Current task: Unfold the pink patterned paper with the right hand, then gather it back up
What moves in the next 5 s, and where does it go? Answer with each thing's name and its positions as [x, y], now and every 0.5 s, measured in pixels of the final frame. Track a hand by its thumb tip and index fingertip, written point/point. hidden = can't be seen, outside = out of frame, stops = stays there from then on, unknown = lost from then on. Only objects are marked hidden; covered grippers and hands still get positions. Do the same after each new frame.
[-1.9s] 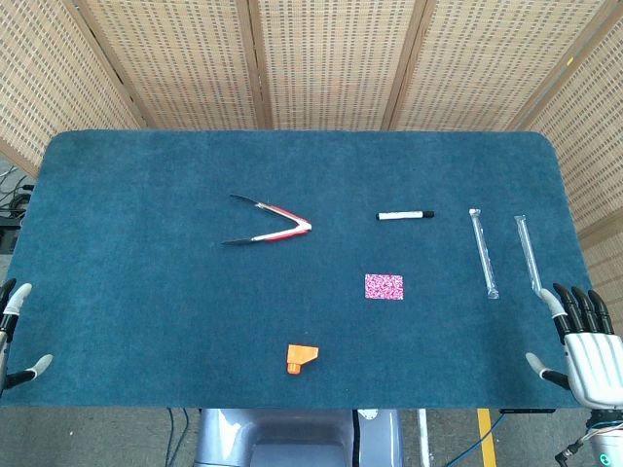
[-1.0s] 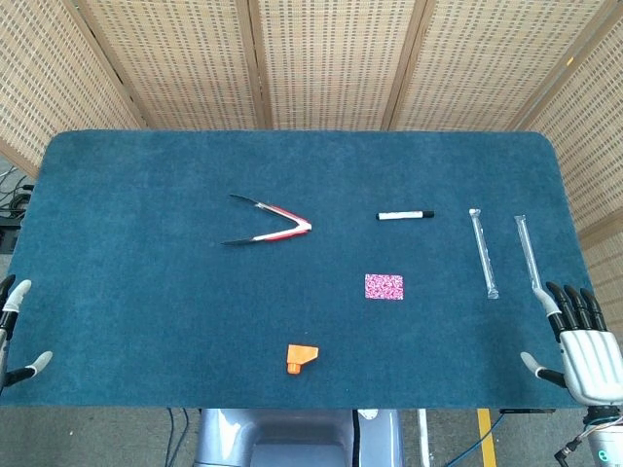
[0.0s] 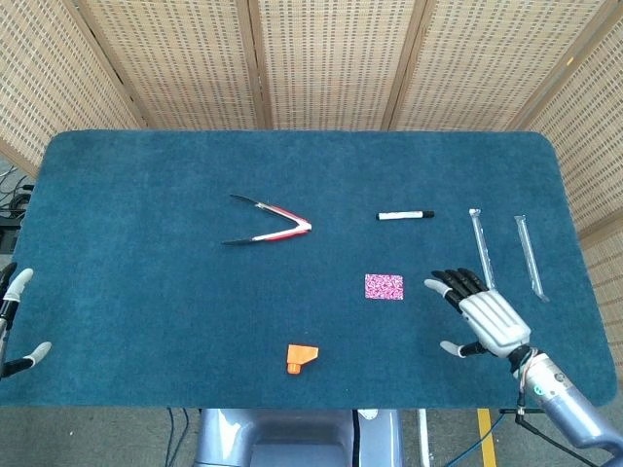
pink patterned paper card: [384, 286] [384, 286] [384, 286] [384, 286] [384, 286] [391, 287] [412, 292] [422, 294] [422, 294] [424, 295] [435, 301]
pink patterned paper card: [384, 286] [384, 286] [384, 286] [384, 286] [384, 286] [388, 287] [393, 288] stops
right robot hand: [443, 344]/[426, 282] [422, 339]/[399, 283] [409, 336]/[380, 287] [409, 335]/[378, 292] [413, 332]/[382, 290] [422, 330]/[392, 291] [442, 333]/[413, 294] [460, 339]/[432, 299] [454, 334]/[425, 294] [454, 334]/[424, 295] [466, 341]/[438, 301]

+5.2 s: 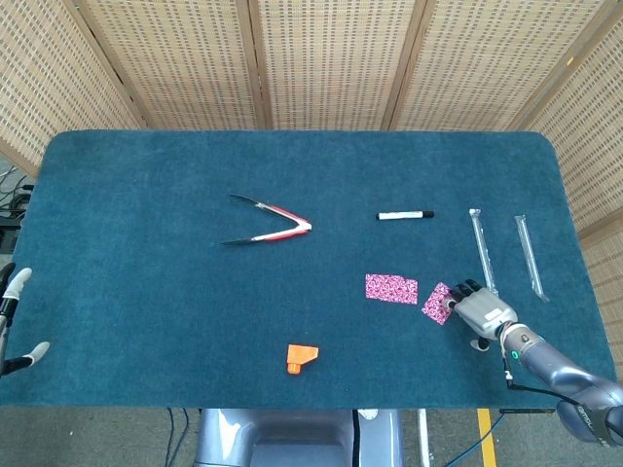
pink patterned paper card: [398, 291] [398, 291] [398, 291] [398, 295] [395, 308] [389, 320] stops
left robot hand: [48, 343]/[29, 270] [48, 344]/[30, 270] [41, 347]/[21, 273] [39, 348]/[18, 274] [41, 346]/[21, 273] [40, 346]/[20, 273] [41, 346]/[20, 273] [40, 348]/[19, 275] [35, 350]/[13, 277] [31, 352]/[7, 278] [29, 353]/[6, 279]
right robot hand: [472, 343]/[445, 304] [450, 331]/[421, 291] [438, 330]/[409, 293] [436, 335]/[406, 298] [435, 349]/[403, 312] [431, 359]/[396, 322] [423, 351]/[391, 314] [409, 329]/[386, 288] [392, 306]/[380, 272] [389, 301]/[377, 268] [394, 300]/[380, 268]

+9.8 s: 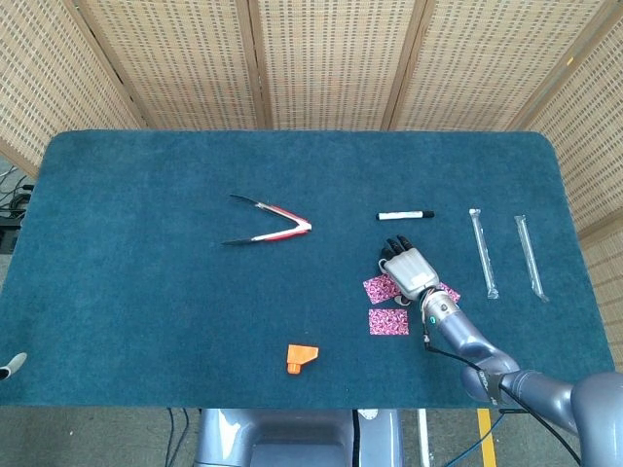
pink patterned paper card: [384, 287] [384, 287] [384, 287] [384, 288] [384, 287] [398, 287] [413, 294] [429, 298] [430, 303] [433, 300] [438, 299]
left robot hand: [24, 354]/[0, 282] [24, 354]/[0, 282] [24, 355]/[0, 283] [23, 356]/[0, 283] [24, 355]/[0, 283] [25, 355]/[0, 283] [27, 357]/[0, 285] [25, 361]/[0, 289] [22, 365]/[0, 293] stops
right robot hand: [396, 299]/[384, 270] [396, 299]/[384, 270] [396, 298]/[383, 270] [395, 298]/[383, 270] [396, 298]/[384, 270] [410, 298]/[399, 270] [427, 305]/[414, 276] [445, 307]/[429, 279] [447, 310]/[428, 284] [449, 307]/[430, 282] [454, 306]/[434, 281]

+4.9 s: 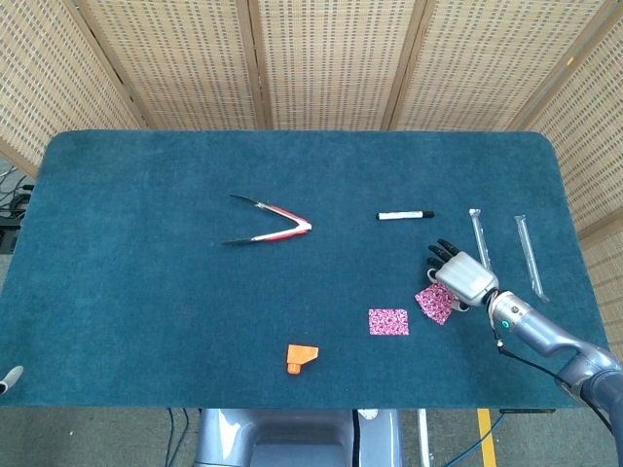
right robot hand: [453, 306]/[432, 280] [460, 309]/[439, 284] [459, 310]/[430, 274] [435, 317]/[401, 275] [413, 325]/[375, 277] [403, 332]/[364, 286] [403, 324]/[365, 278] [402, 317]/[363, 272] [405, 324]/[366, 279] [407, 323]/[369, 278] [404, 317]/[366, 272]

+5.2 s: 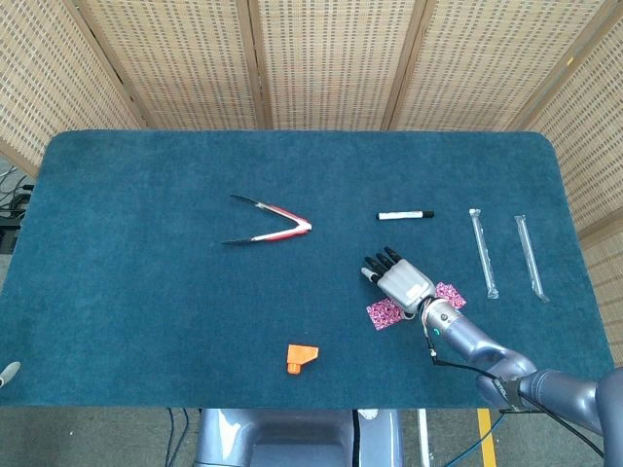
right robot hand: [402, 314]/[363, 270] [404, 326]/[371, 285] [402, 327]/[375, 291] [400, 326]/[376, 293] [400, 326]/[377, 294] stops

